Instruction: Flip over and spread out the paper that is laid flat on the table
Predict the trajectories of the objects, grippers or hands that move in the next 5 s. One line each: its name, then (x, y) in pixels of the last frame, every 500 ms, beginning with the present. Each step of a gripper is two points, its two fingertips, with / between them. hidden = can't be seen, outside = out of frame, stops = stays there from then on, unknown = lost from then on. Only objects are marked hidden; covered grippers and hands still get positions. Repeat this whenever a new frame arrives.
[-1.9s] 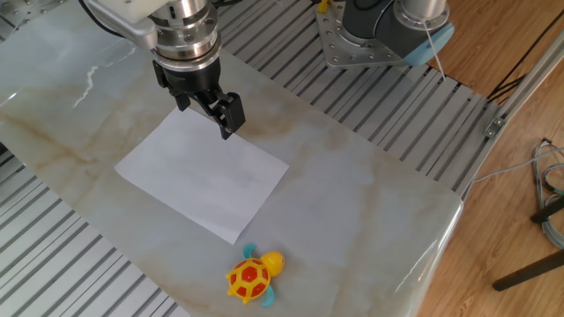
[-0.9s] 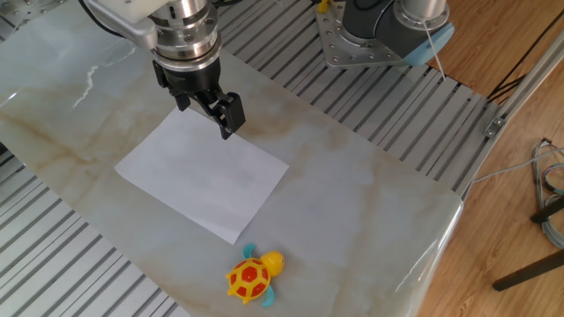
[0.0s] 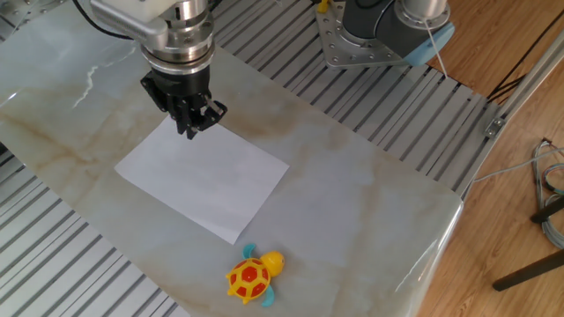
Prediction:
gripper: (193, 133)/(183, 127) (186, 134)/(170, 128) (173, 127)/(154, 121) (167, 130)/(140, 125) (166, 133)/(139, 129) (156, 147)/(133, 143) (139, 151)/(116, 147) (129, 163)/(106, 160) (133, 161)/(110, 158) (127, 162)/(104, 159) (124, 164)/(103, 161)

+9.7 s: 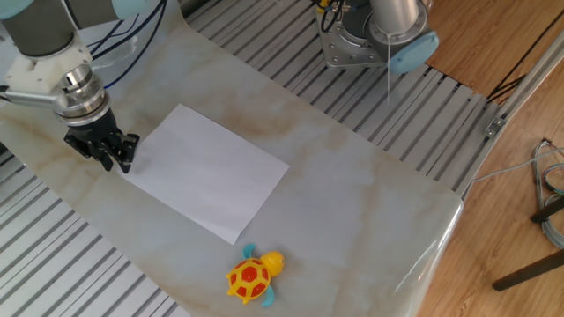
white sheet of paper: (204, 172) (204, 172) (204, 172) (204, 172) (204, 172) (204, 171) (201, 172) (198, 172) (197, 170) (197, 168) (197, 160)
gripper: (128, 170)/(111, 168) (129, 169)/(112, 167) (130, 169)/(114, 167) (124, 170)/(123, 170) (124, 168)/(124, 168) (126, 156)/(125, 156) (120, 155)/(120, 155) (122, 145)/(121, 144) (127, 140)/(126, 140) (125, 138)/(125, 138) (133, 126)/(132, 126)

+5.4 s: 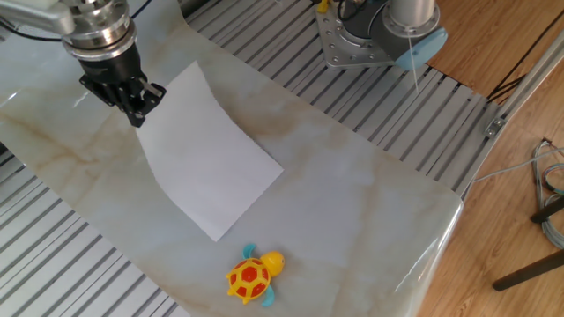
white sheet of paper: (202, 156) (207, 152) (211, 146) (216, 139) (212, 133) (198, 137) (174, 113) (157, 104) (157, 107) (156, 103) (144, 81)
gripper: (139, 121)/(139, 121) (148, 116)/(147, 116) (165, 113)/(164, 113) (157, 105)/(156, 105) (157, 92)/(156, 92) (143, 97)/(142, 96) (126, 64)/(125, 64) (121, 56)/(121, 56) (125, 64)/(124, 64) (116, 55)/(115, 55) (101, 32)/(100, 32)

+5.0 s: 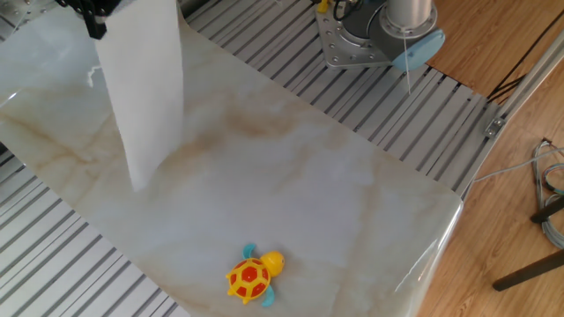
white sheet of paper: (144, 81) (127, 70) (114, 81) (122, 101) (130, 122) (127, 114) (118, 106) (110, 108) (113, 121) (120, 131) (125, 136)
gripper: (100, 30)/(99, 30) (82, 20)/(81, 20) (77, 38)/(76, 38) (82, 64)/(81, 63) (86, 73)/(85, 73) (84, 59)/(83, 59) (72, 52)/(71, 51) (67, 56)/(66, 56) (70, 69)/(69, 69) (79, 83)/(78, 82) (88, 92)/(88, 92)

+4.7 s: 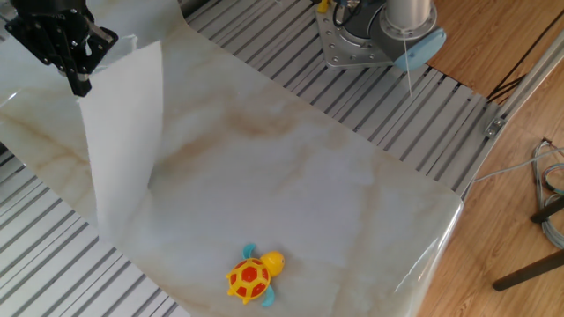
white sheet of paper: (123, 135) (127, 137) (131, 140) (153, 138) (174, 135) (191, 135) (202, 137) (214, 139) stops
gripper: (83, 86)/(82, 86) (97, 96)/(86, 93) (115, 98)/(77, 90) (122, 97)/(70, 87) (125, 97)/(65, 87) (125, 97)/(63, 88) (120, 97)/(65, 89) (120, 93)/(82, 86) (147, 92)/(112, 84) (152, 69)/(119, 61) (160, 80)/(128, 72)

